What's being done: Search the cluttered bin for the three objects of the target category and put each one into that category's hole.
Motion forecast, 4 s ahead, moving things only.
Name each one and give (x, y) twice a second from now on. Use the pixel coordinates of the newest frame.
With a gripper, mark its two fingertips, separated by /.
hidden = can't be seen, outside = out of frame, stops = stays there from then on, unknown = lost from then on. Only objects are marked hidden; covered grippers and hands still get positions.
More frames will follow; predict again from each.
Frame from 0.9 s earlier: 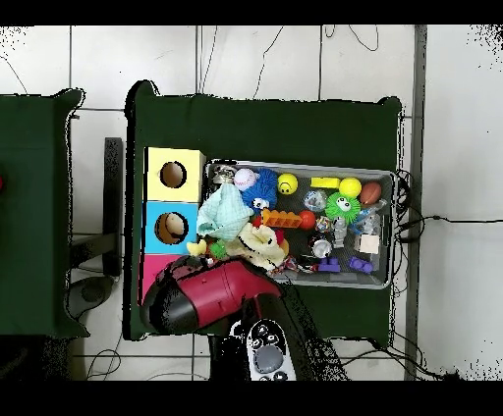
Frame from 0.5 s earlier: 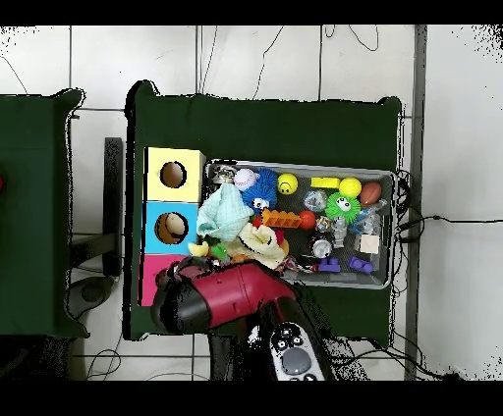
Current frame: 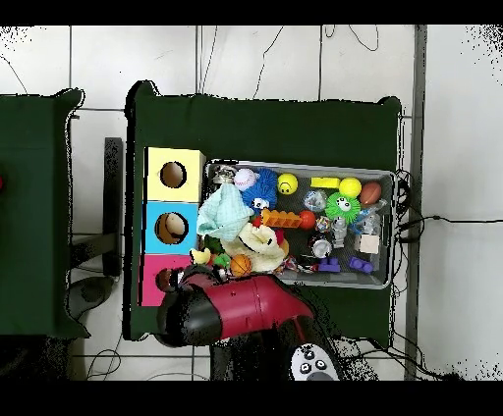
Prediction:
yellow rubber duck: (201, 256) (182, 265) (170, 270) (166, 274) hidden hidden hidden (167, 276) hidden
multicolored spiky caterpillar toy: (219, 259) (205, 266) (196, 270) (193, 272) (194, 271) (194, 270) (200, 269) (220, 254) (222, 252)
gripper: (203, 264)/(203, 264) (184, 274)/(184, 274) (169, 279)/(169, 279) (173, 281)/(173, 281) (169, 280)/(178, 278) (168, 280)/(179, 277) (167, 282)/(179, 279) (175, 286)/(189, 284) (184, 274)/(200, 273)

